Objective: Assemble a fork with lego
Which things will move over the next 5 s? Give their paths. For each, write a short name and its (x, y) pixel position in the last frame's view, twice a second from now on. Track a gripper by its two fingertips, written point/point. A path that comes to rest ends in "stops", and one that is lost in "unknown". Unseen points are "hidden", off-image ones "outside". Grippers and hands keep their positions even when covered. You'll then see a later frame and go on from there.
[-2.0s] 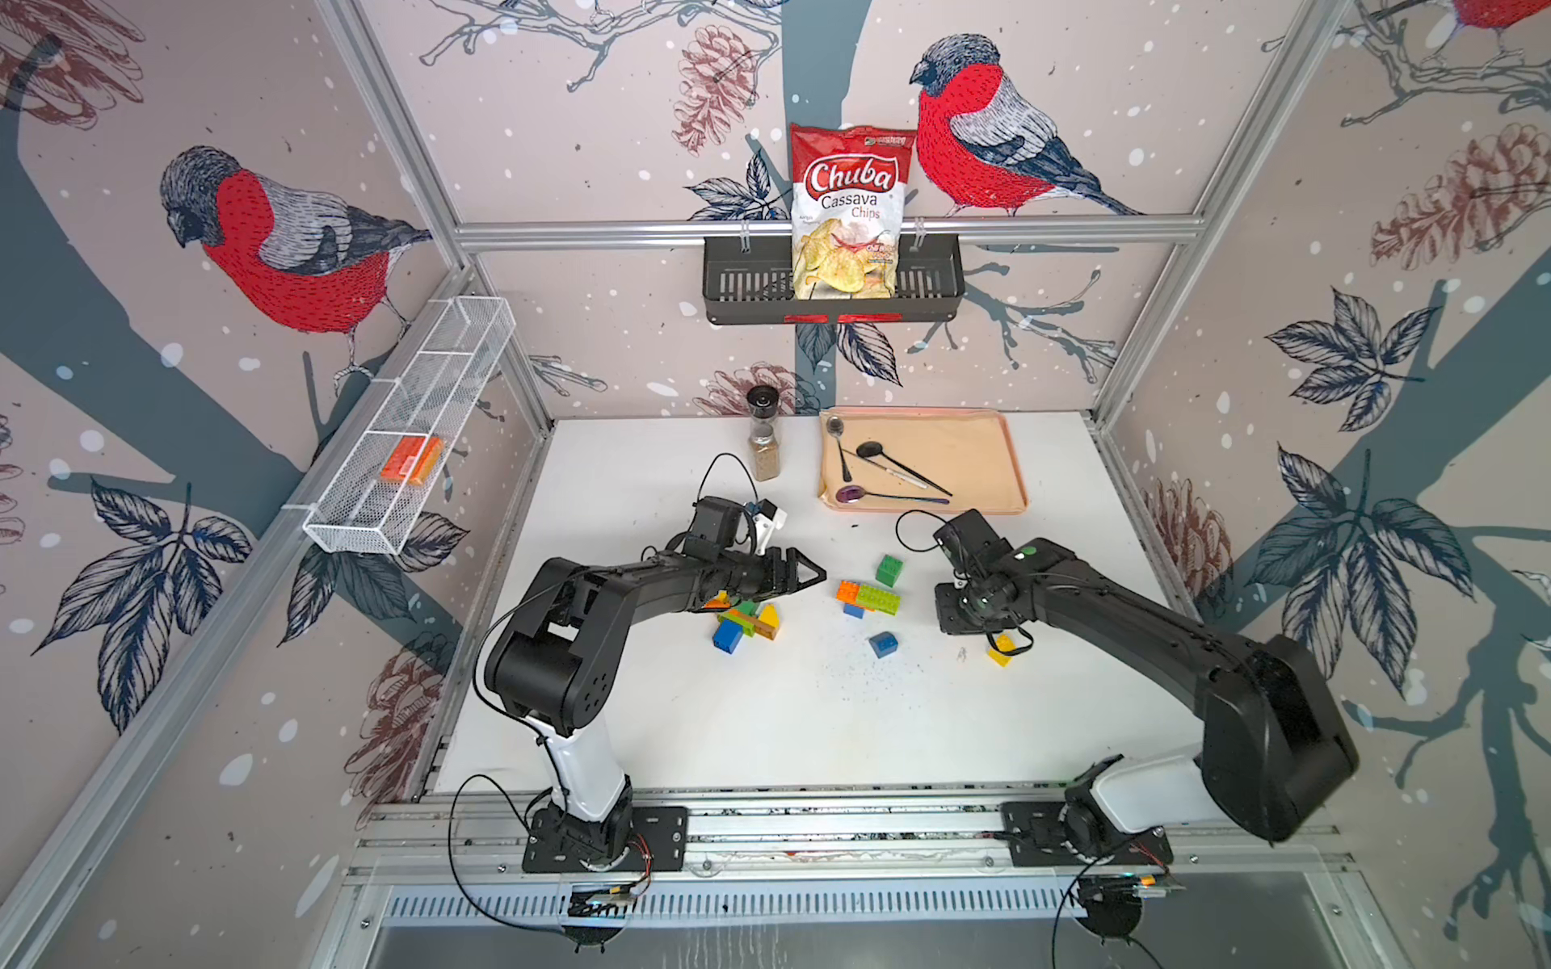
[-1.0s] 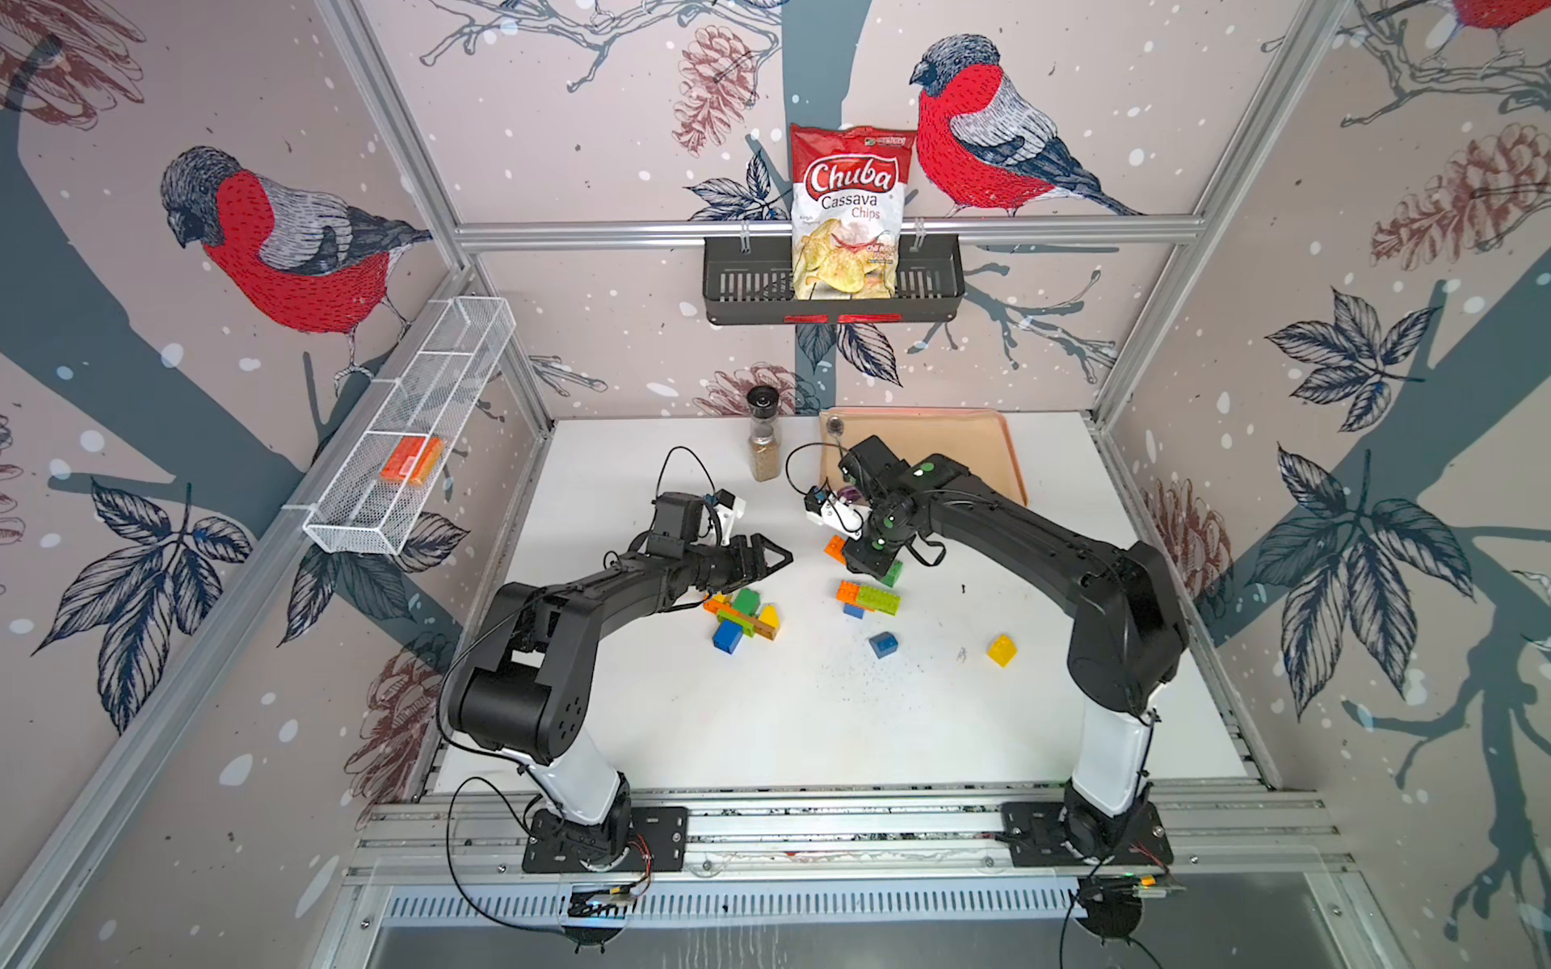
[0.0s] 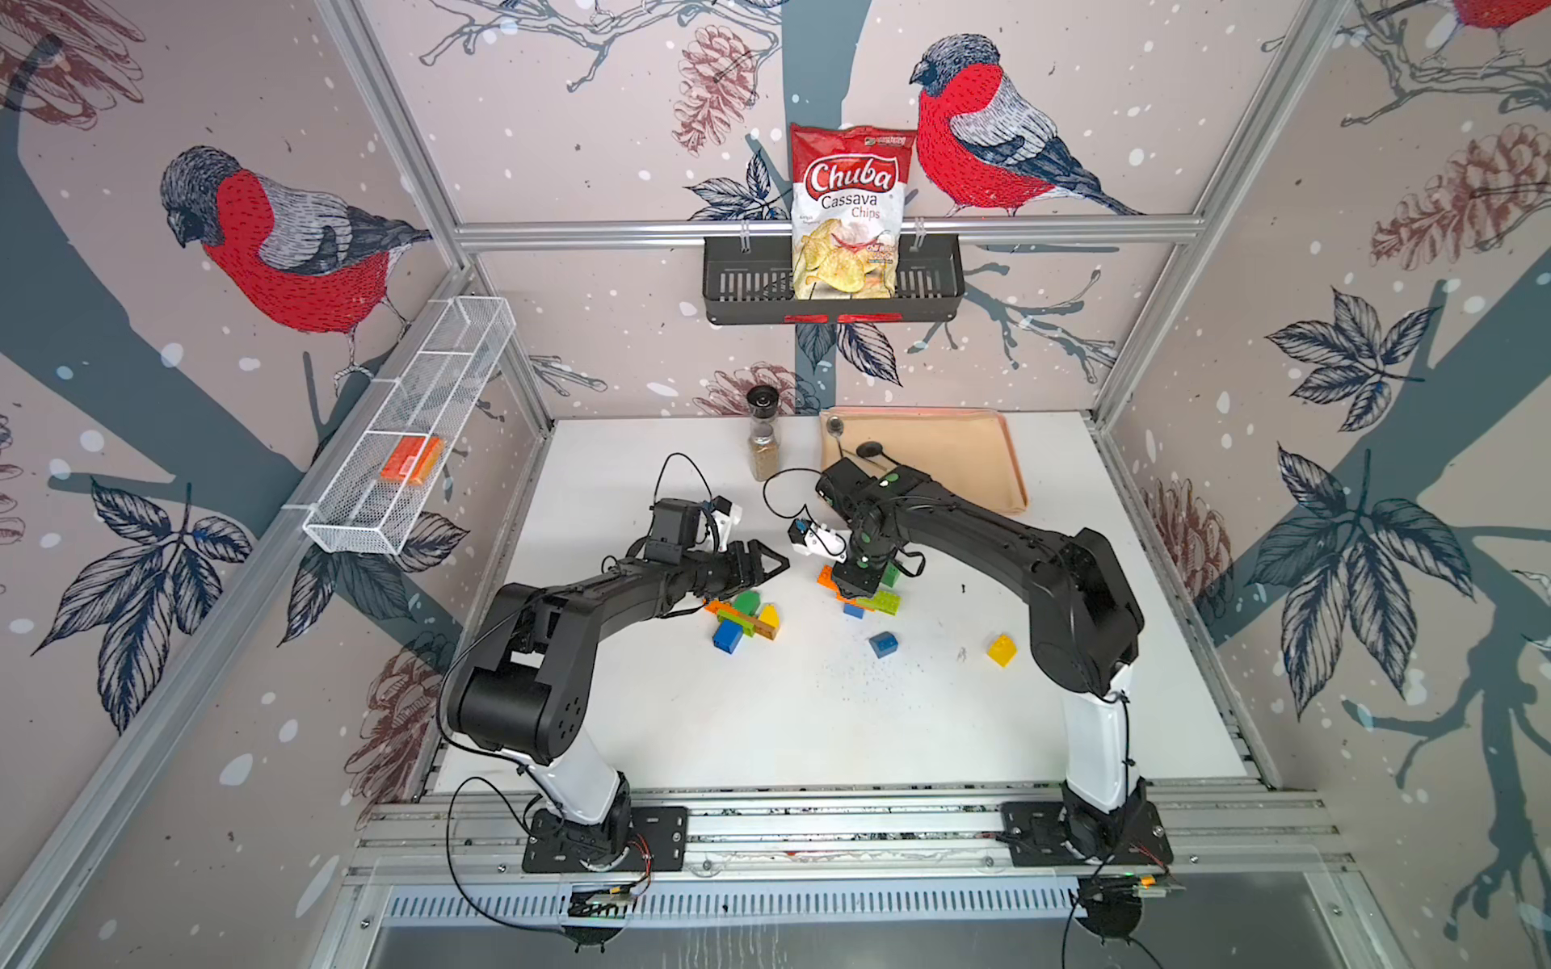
robot's left gripper: (761, 576)/(787, 564) (762, 577)/(787, 565) (762, 577)/(786, 565) (761, 576)/(786, 565) (760, 578)/(785, 566) (759, 579)/(786, 566) (771, 578)/(800, 568) (782, 584)/(809, 574) stops
robot's right gripper: (845, 595)/(852, 580) (847, 601)/(854, 586) (850, 608)/(857, 592) (849, 609)/(855, 592) (848, 618)/(854, 600) (840, 615)/(863, 563) (851, 581)/(889, 541) (898, 555)/(948, 534) (882, 564)/(919, 545) (878, 577)/(900, 562) (877, 576)/(890, 567)

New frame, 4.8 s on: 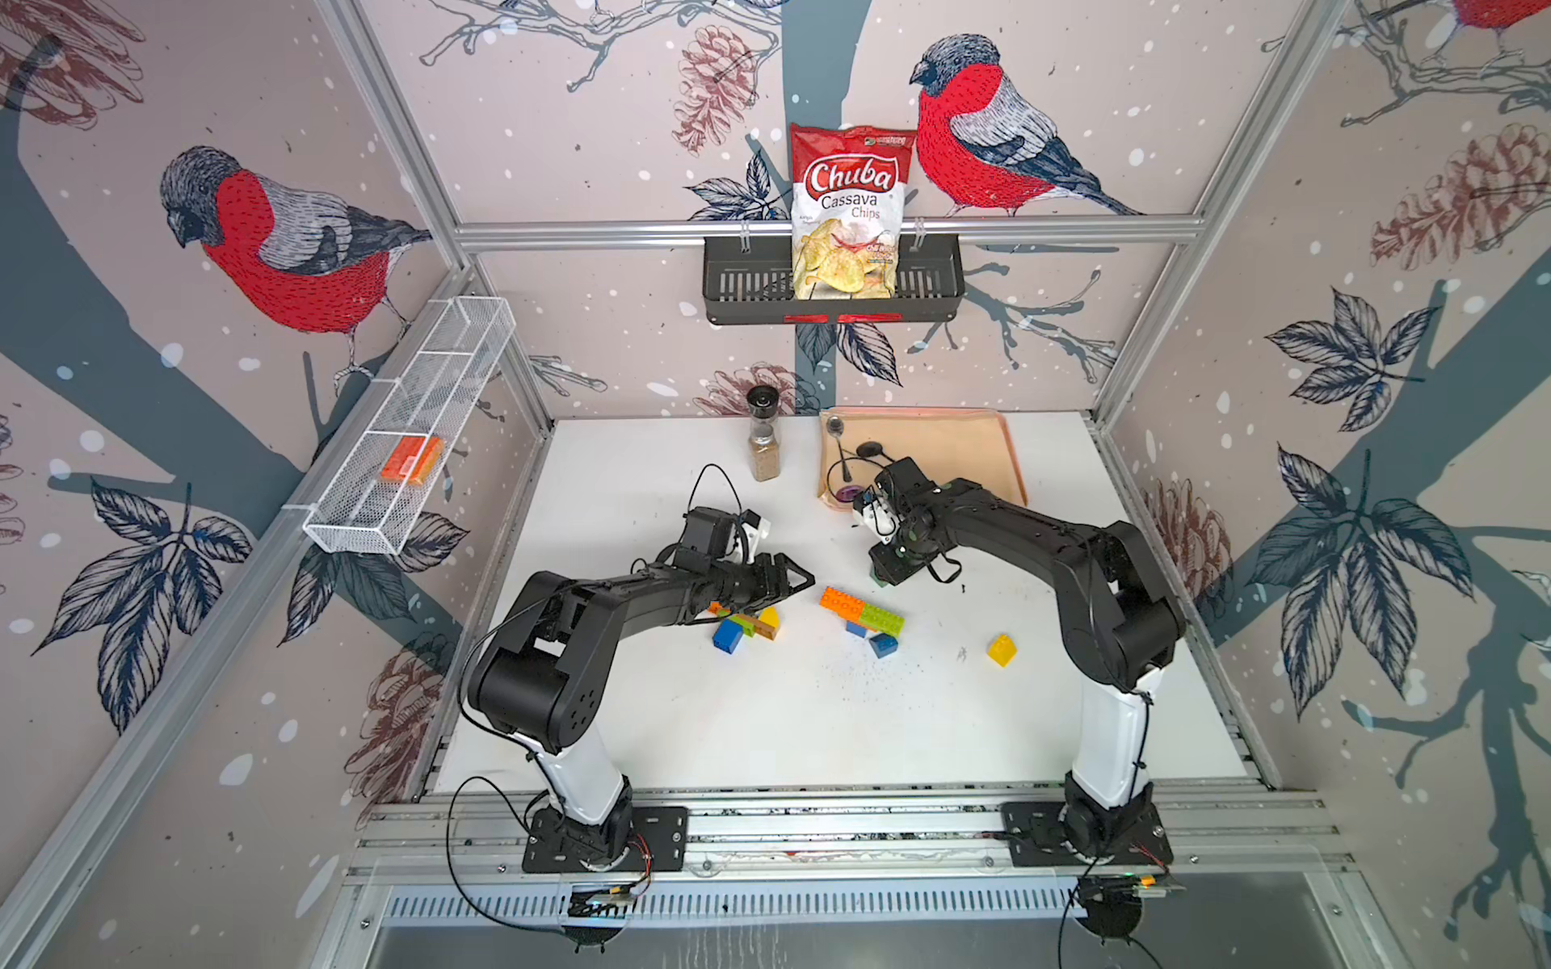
robot's left gripper: (788, 592)/(813, 581) (792, 598)/(815, 586) (801, 600)/(822, 590) (801, 599)/(822, 589) (807, 602)/(827, 592) (817, 604)/(834, 596) (821, 608)/(836, 601) (822, 608)/(836, 602) (815, 592)/(828, 586) (792, 588)/(807, 581) (789, 588)/(805, 581)
robot's right gripper: (877, 577)/(892, 566) (875, 567)/(889, 557) (865, 569)/(879, 556) (866, 595)/(877, 578) (864, 608)/(873, 590) (863, 613)/(871, 596) (860, 611)/(868, 594) (858, 615)/(867, 599) (853, 601)/(862, 585) stops

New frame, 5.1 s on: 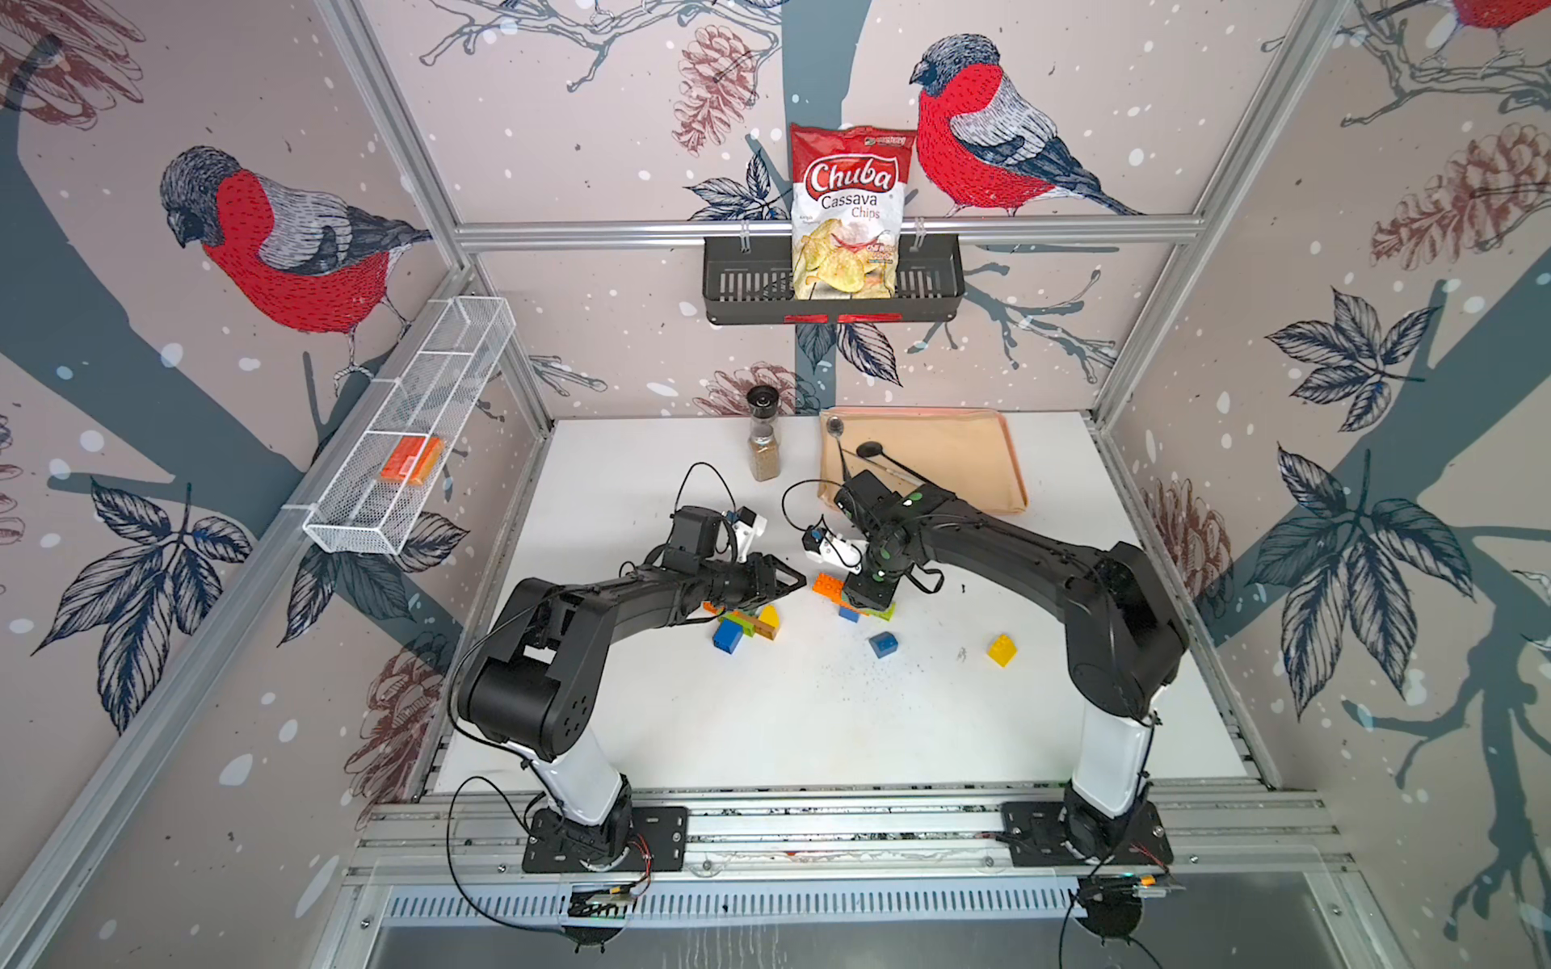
robot's right gripper: (854, 605)/(863, 584) (854, 597)/(869, 569) (891, 573)/(917, 553) (938, 593)/(968, 579) (962, 627)/(989, 607) (987, 664)/(1013, 643) (988, 656)/(1009, 638) (990, 656)/(1005, 643) (989, 661)/(1007, 646) (984, 628)/(1000, 616) (936, 559)/(950, 544)

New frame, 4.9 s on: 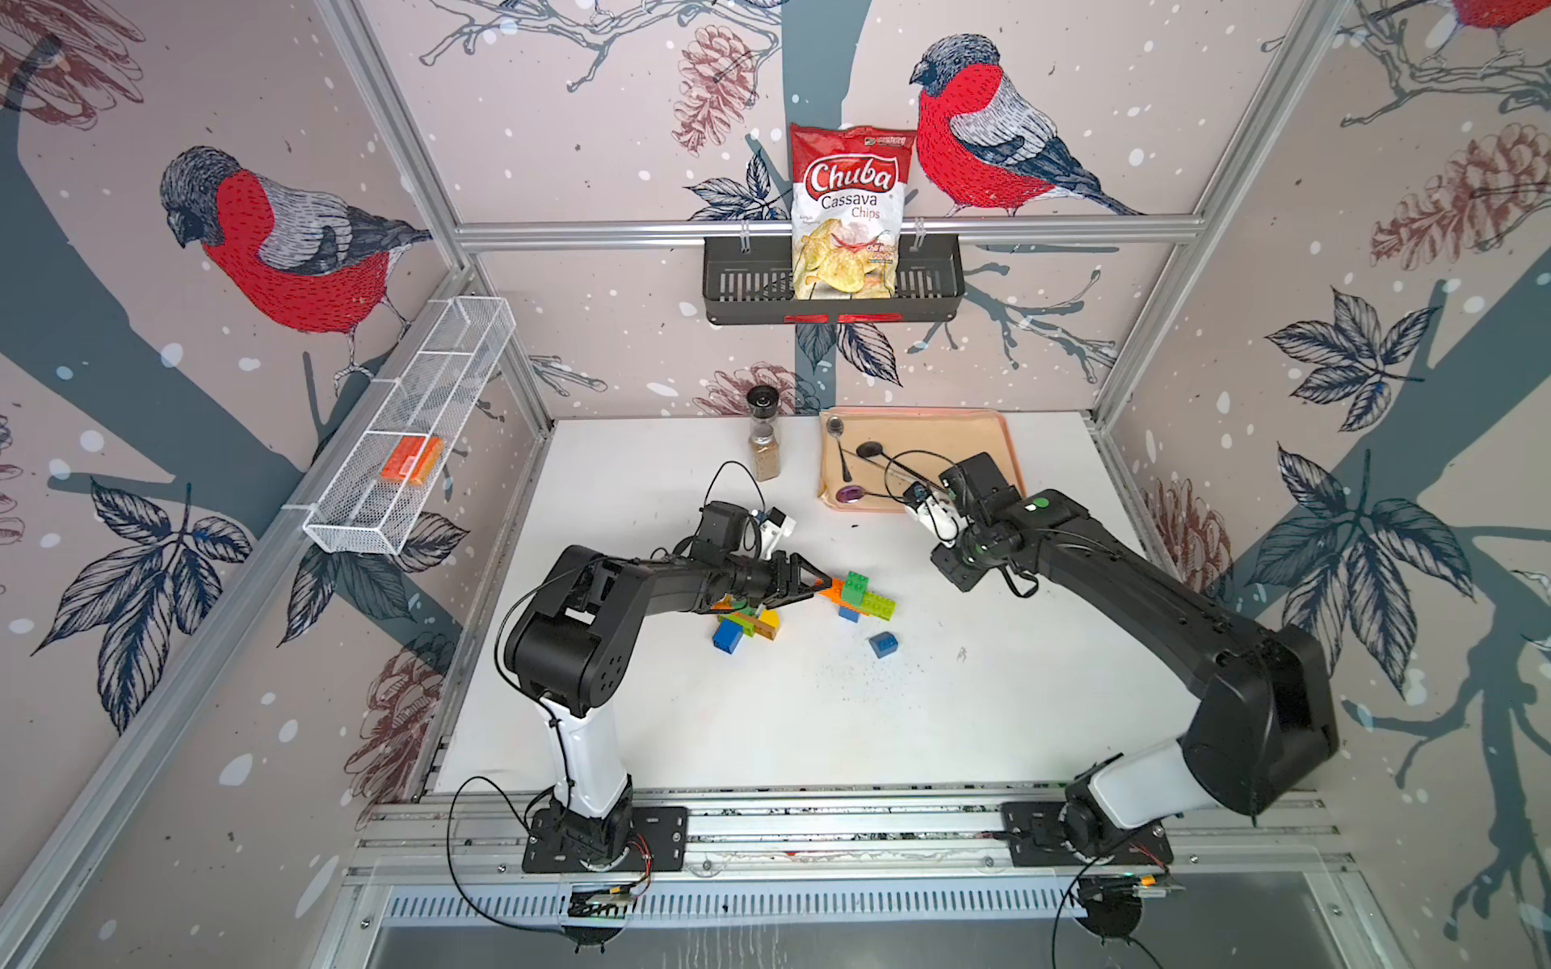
robot's right gripper: (943, 565)/(957, 550) (910, 580)/(920, 562) (888, 595)/(895, 577) (884, 601)/(891, 583) (887, 609)/(893, 591) (886, 609)/(891, 591) (883, 608)/(887, 589) stops

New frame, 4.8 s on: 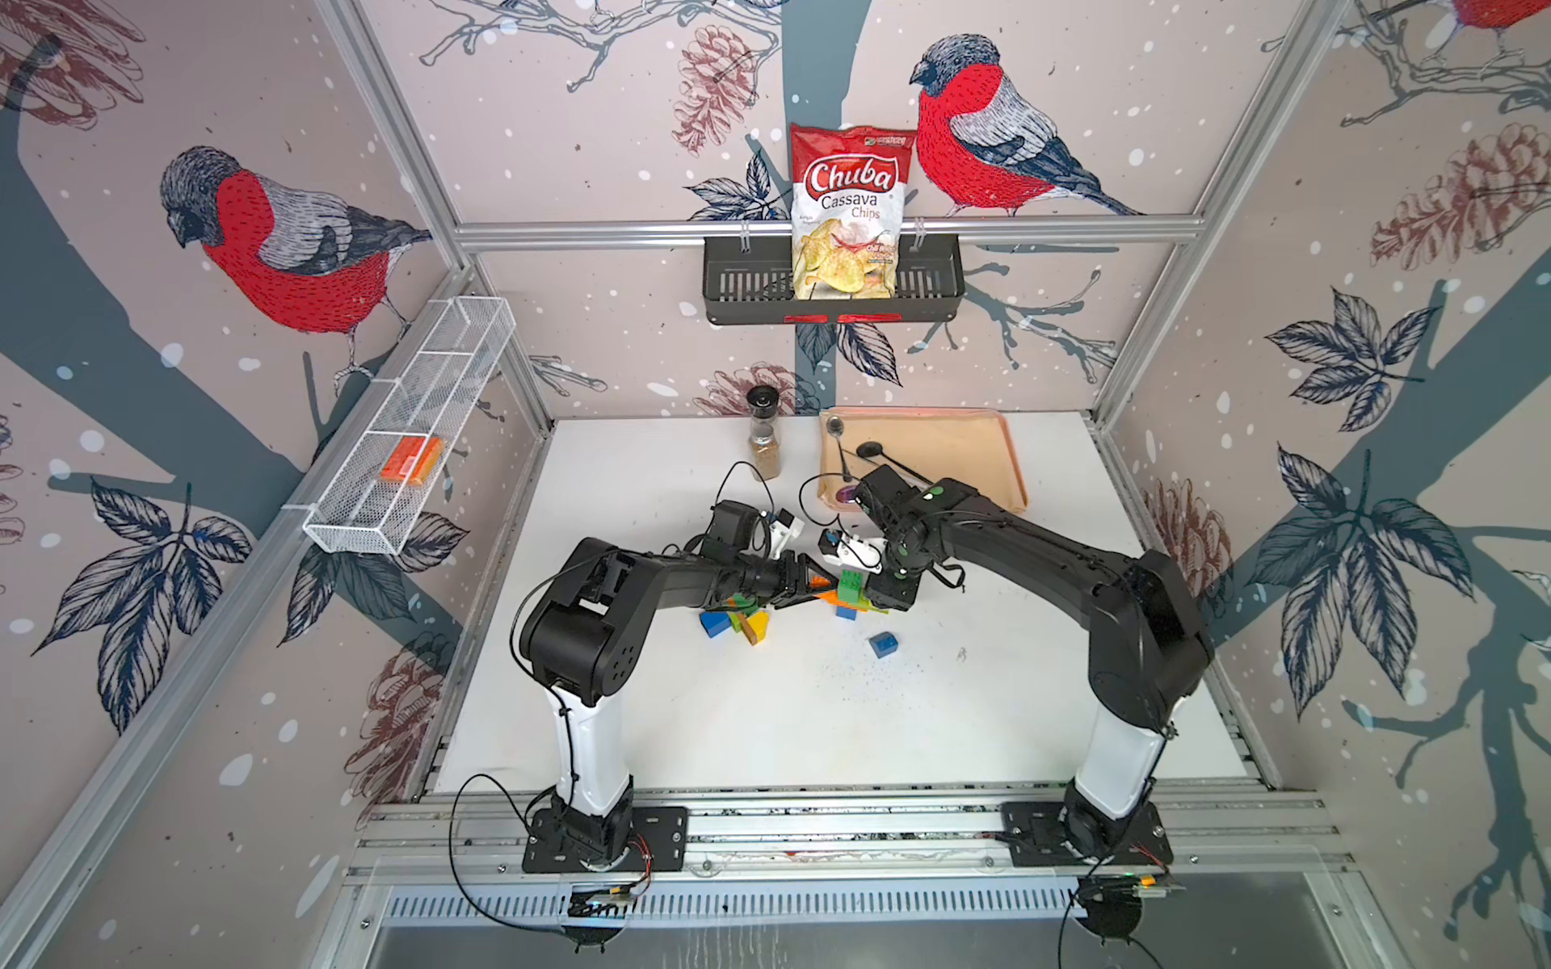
blue lego brick: (882, 644) (882, 644) (882, 644) (882, 644) hidden hidden hidden hidden hidden hidden (809, 664)
robot's left gripper: (822, 592)/(837, 584) (812, 590)/(832, 581) (789, 583)/(811, 575) (773, 594)/(796, 587) (771, 597)/(794, 589) (769, 596)/(792, 588) (767, 596)/(790, 588) (764, 595)/(787, 587) (729, 586)/(753, 577) (713, 591)/(741, 584) (719, 574)/(753, 577)
robot's right gripper: (877, 606)/(886, 576) (873, 600)/(885, 570) (878, 595)/(902, 576) (877, 636)/(908, 626) (875, 644)/(904, 637) (861, 652)/(880, 644) (850, 651)/(877, 640) (846, 654)/(864, 644) (811, 683)/(823, 665) (804, 681)/(812, 650) (832, 654)/(868, 603)

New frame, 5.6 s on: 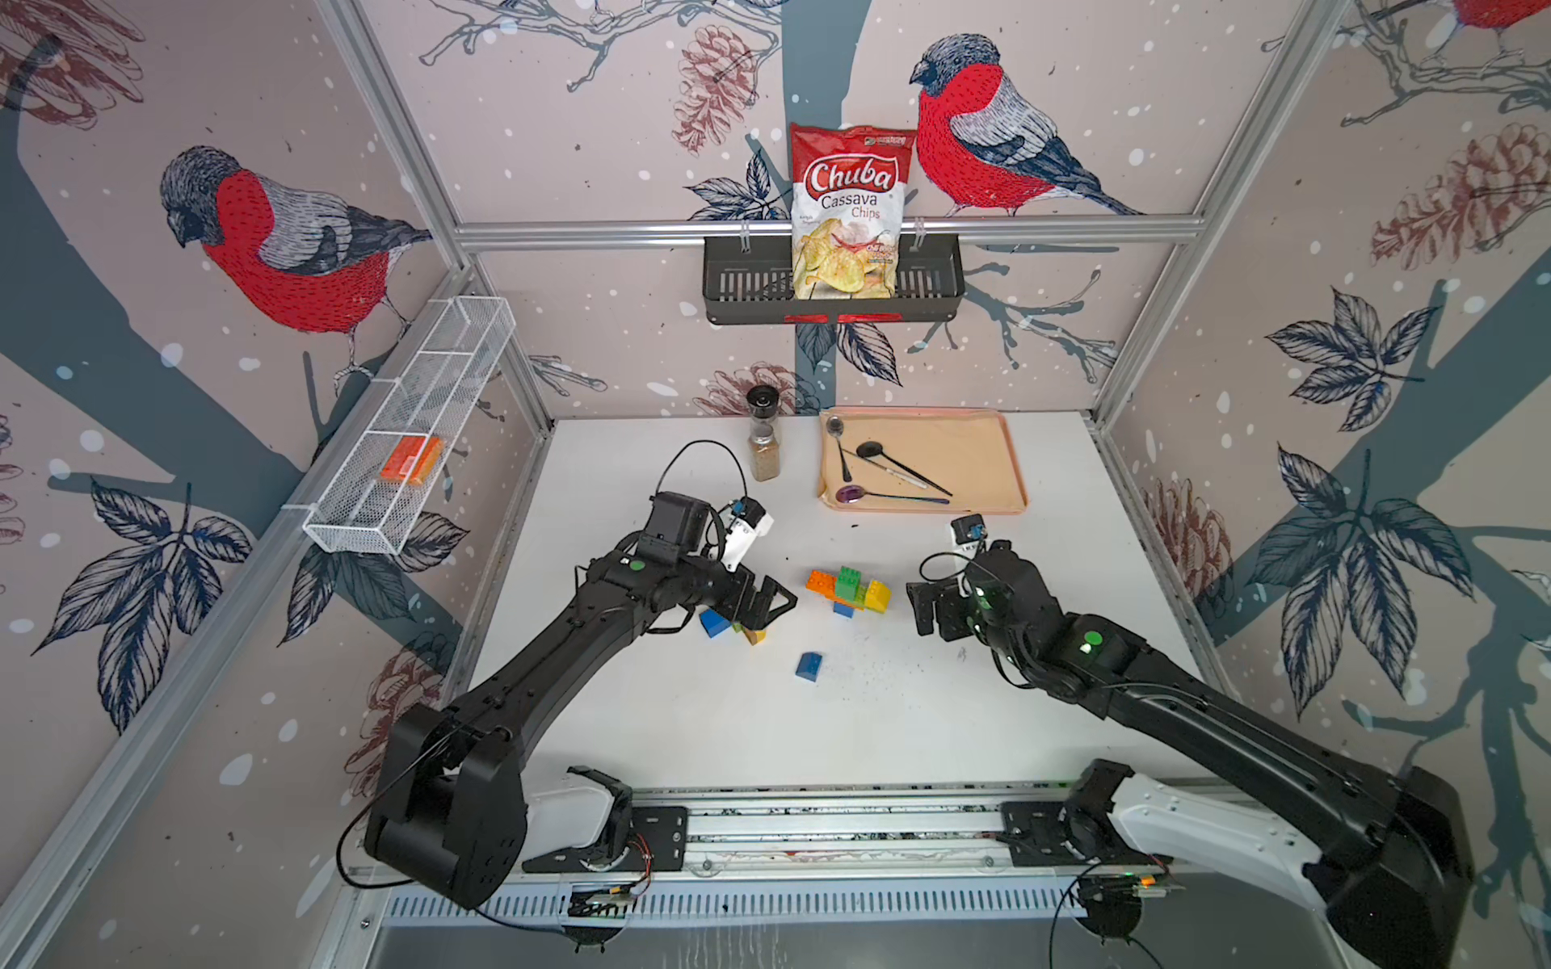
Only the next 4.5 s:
robot's left gripper: (751, 576)/(793, 601) (791, 595)/(805, 643) (810, 629)/(804, 667) (815, 643)/(807, 676) (817, 650)/(809, 679) (820, 653)/(814, 675) (815, 655)/(813, 670) (802, 611)/(802, 628) (801, 580)/(801, 597) (801, 567)/(800, 584)
robot's right gripper: (910, 587)/(971, 572) (927, 594)/(984, 596) (925, 598)/(974, 606) (920, 605)/(965, 614) (919, 611)/(964, 621) (918, 615)/(962, 624) (909, 611)/(955, 620) (894, 586)/(927, 607) (879, 587)/(902, 612) (870, 582)/(887, 606)

